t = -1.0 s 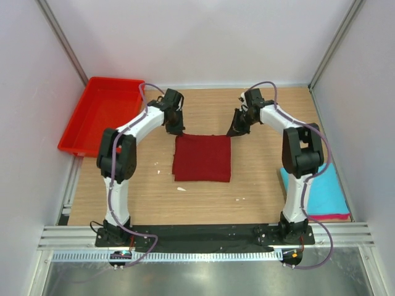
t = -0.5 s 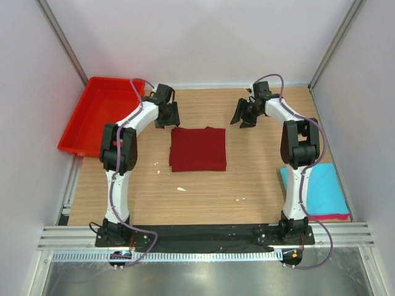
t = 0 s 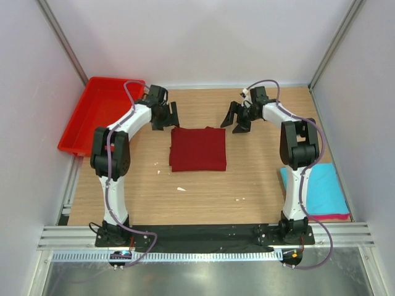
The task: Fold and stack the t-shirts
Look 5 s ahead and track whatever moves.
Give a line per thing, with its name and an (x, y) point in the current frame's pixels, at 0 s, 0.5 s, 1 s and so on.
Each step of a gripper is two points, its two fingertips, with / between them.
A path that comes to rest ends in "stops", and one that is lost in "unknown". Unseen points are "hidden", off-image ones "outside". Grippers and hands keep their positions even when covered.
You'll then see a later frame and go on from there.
dark red folded t-shirt: (198, 149) (198, 149) (196, 149) (196, 149) (196, 149) (196, 149) (197, 149) (198, 150) (199, 152) (200, 152) (207, 154)
robot's left gripper: (165, 129)/(179, 126) (170, 130)/(176, 130) (156, 129)/(172, 129) (207, 149)/(220, 159) (218, 163)/(226, 177) (220, 162)/(223, 169) (219, 163)/(219, 163) (216, 151)/(216, 151) (213, 151)/(213, 151) (213, 150)/(213, 150) (200, 154)/(212, 163)
robot's right gripper: (222, 127)/(232, 132) (223, 134)/(233, 139) (230, 134)/(242, 140) (245, 146)/(261, 153) (258, 154)/(273, 163) (258, 155)/(273, 164) (253, 152)/(269, 164) (233, 136)/(243, 149) (215, 135)/(224, 148) (210, 138)/(217, 149) (221, 142)/(221, 142)

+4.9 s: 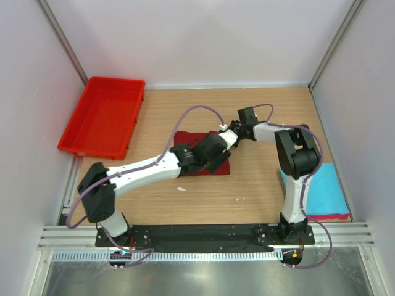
dark red folded t-shirt: (202, 154) (239, 157) (273, 157) (292, 150) (300, 152) (307, 154) (310, 158) (309, 167) (307, 177) (310, 185) (312, 188)
robot's left gripper: (205, 153)/(215, 162) (182, 168)/(194, 174) (183, 178)/(194, 184) (185, 179)/(195, 185) (185, 179)/(195, 185) (185, 180)/(195, 186) (185, 181)/(195, 186) (184, 182)/(194, 187) (183, 183)/(193, 189) stops
robot's right gripper: (216, 143)/(217, 144) (259, 145)/(260, 145) (291, 140)/(291, 140) (307, 133)/(307, 133) (321, 133)/(321, 134) (326, 141)/(326, 142) (331, 144)/(332, 145) (332, 162)/(333, 163) (332, 180)/(333, 181) (330, 186)/(343, 204) (323, 167)/(339, 186)

